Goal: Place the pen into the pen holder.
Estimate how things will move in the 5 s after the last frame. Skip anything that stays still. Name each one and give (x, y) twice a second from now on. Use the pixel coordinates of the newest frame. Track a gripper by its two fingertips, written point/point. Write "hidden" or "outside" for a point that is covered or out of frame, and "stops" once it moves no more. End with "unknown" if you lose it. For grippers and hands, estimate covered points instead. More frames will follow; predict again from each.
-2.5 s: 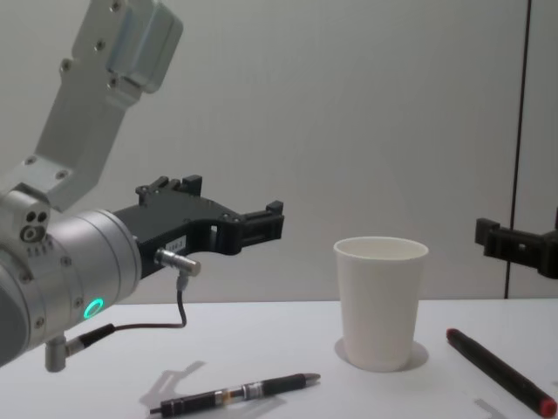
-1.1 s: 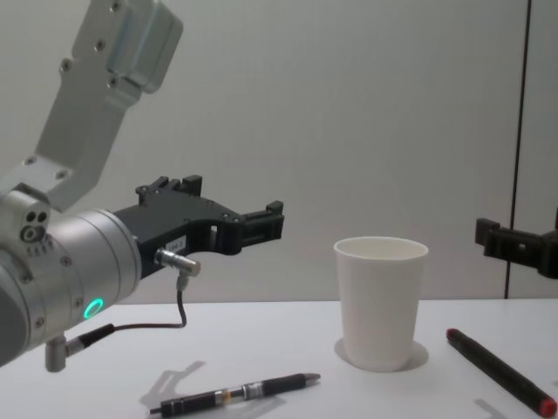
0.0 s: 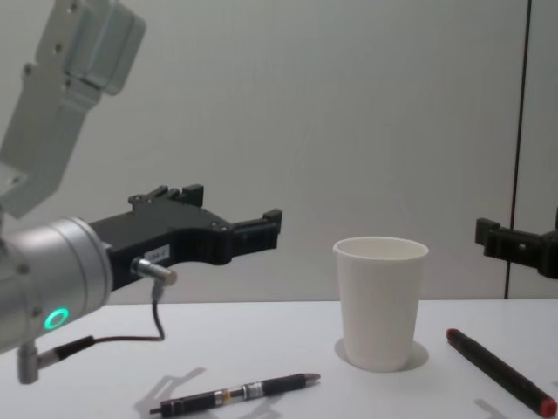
left gripper: (197, 194)/(275, 220) (194, 217)/(265, 249) (203, 257)/(267, 294) (213, 300)/(272, 337) (218, 331)/(274, 367) (220, 346)/(273, 384) (224, 356)/(275, 396) (223, 363)/(274, 407) (222, 368)/(269, 408) (229, 373)/(263, 403) (233, 379)/(252, 397)

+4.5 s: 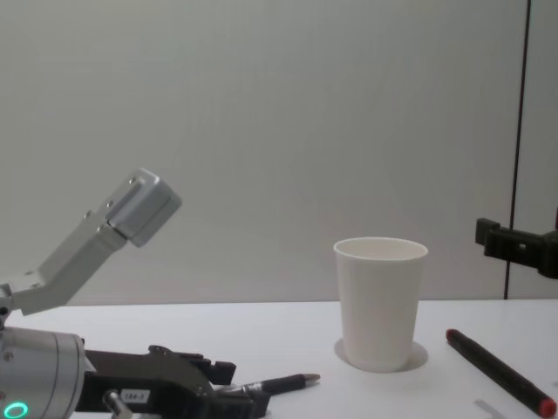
black retractable pen with silver tip: (235, 395) (234, 395) (231, 384) (223, 346) (202, 266) (219, 218) (269, 201) (340, 216) (370, 225) (376, 227) (382, 228)
left gripper: (229, 373)/(263, 403) (233, 379)/(252, 397) (233, 372)/(244, 382) (223, 335)/(234, 343) (200, 257)/(212, 263) (212, 208)/(227, 214) (260, 189)/(276, 196) (330, 206)/(345, 215) (360, 214)/(376, 223) (366, 215)/(382, 225) (372, 216)/(388, 226)
right gripper: (483, 230)/(556, 218) (483, 230)/(556, 218) (483, 230)/(556, 218) (483, 230)/(556, 218) (483, 230)/(556, 218) (483, 230)/(556, 218) (483, 230)/(556, 218) (483, 230)/(556, 218) (482, 230)/(556, 218) (489, 228)/(556, 223) (495, 225)/(556, 229)

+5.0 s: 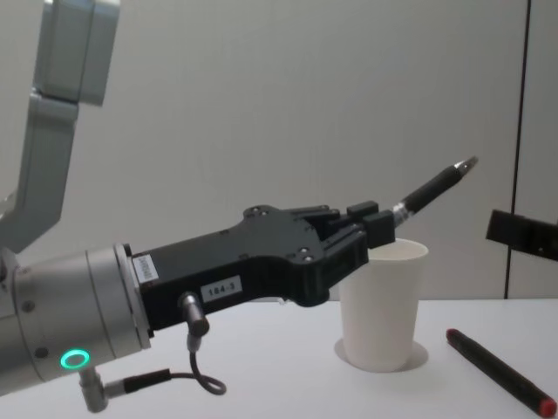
right gripper: (495, 225)/(556, 229) (505, 203)/(551, 240) (492, 176)/(520, 241) (450, 161)/(472, 238) (409, 153)/(436, 229) (401, 145)/(430, 218) (402, 146)/(432, 218) (402, 147)/(432, 218) (401, 142)/(430, 213) (403, 139)/(430, 208) (405, 137)/(432, 206)

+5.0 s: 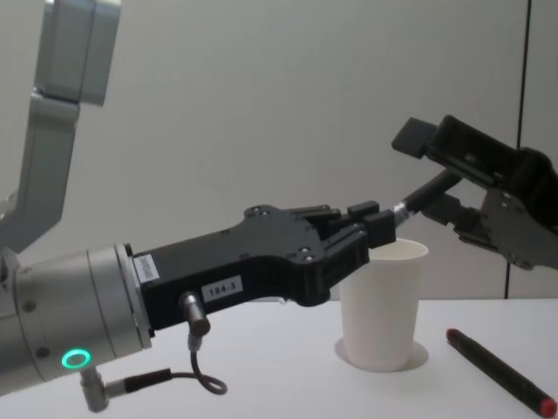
black retractable pen with silver tip: (382, 228) (382, 228) (382, 228) (383, 225) (383, 224) (382, 223) (383, 223) (397, 220) (445, 188) (464, 124) (437, 139)
left gripper: (372, 216)/(388, 226) (372, 216)/(388, 226) (372, 216)/(388, 226) (372, 216)/(389, 226) (372, 216)/(389, 227) (366, 211)/(399, 233) (354, 204)/(414, 242) (350, 202)/(420, 246) stops
right gripper: (405, 137)/(432, 206) (402, 135)/(428, 204) (397, 141)/(423, 196) (405, 157)/(415, 190) (409, 164)/(412, 187) (409, 164)/(412, 187) (410, 163)/(412, 186) (424, 161)/(425, 183) (469, 129)/(473, 152) (482, 70)/(488, 88) (447, 92)/(456, 103)

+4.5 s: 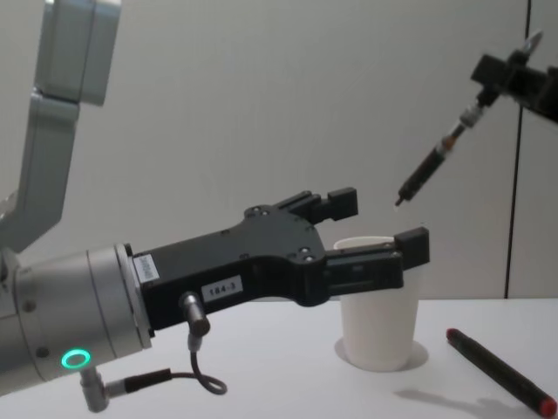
black retractable pen with silver tip: (464, 124) (437, 139) (411, 154) (399, 176) (396, 201) (392, 228) (387, 258) (381, 289) (379, 295) stops
left gripper: (350, 202)/(420, 246) (350, 202)/(420, 246) (350, 202)/(420, 246) (350, 202)/(420, 246) (350, 202)/(420, 246) (350, 202)/(420, 246) (350, 202)/(420, 246) (350, 202)/(420, 246) (339, 202)/(411, 243) (326, 202)/(400, 240) (301, 201)/(376, 234)
right gripper: (482, 70)/(488, 88) (447, 92)/(456, 103) (411, 114)/(423, 118) (393, 136)/(409, 137) (386, 159)/(407, 158) (381, 169)/(411, 167) (378, 163)/(427, 157) (375, 156)/(442, 147) (399, 165)/(472, 156) (430, 179)/(506, 170) (468, 213)/(546, 201)

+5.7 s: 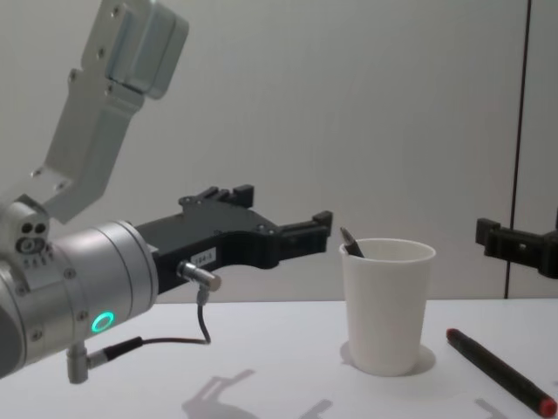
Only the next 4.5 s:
left gripper: (247, 196)/(325, 223) (209, 188)/(289, 214) (196, 185)/(278, 211) stops
right gripper: (483, 230)/(556, 218) (494, 229)/(556, 218) (531, 220)/(556, 214) (554, 212)/(556, 211) (552, 223)/(556, 223) (536, 255)/(556, 253) (514, 296)/(556, 289) (491, 325)/(556, 310) (471, 338)/(543, 321) (451, 348)/(518, 333)

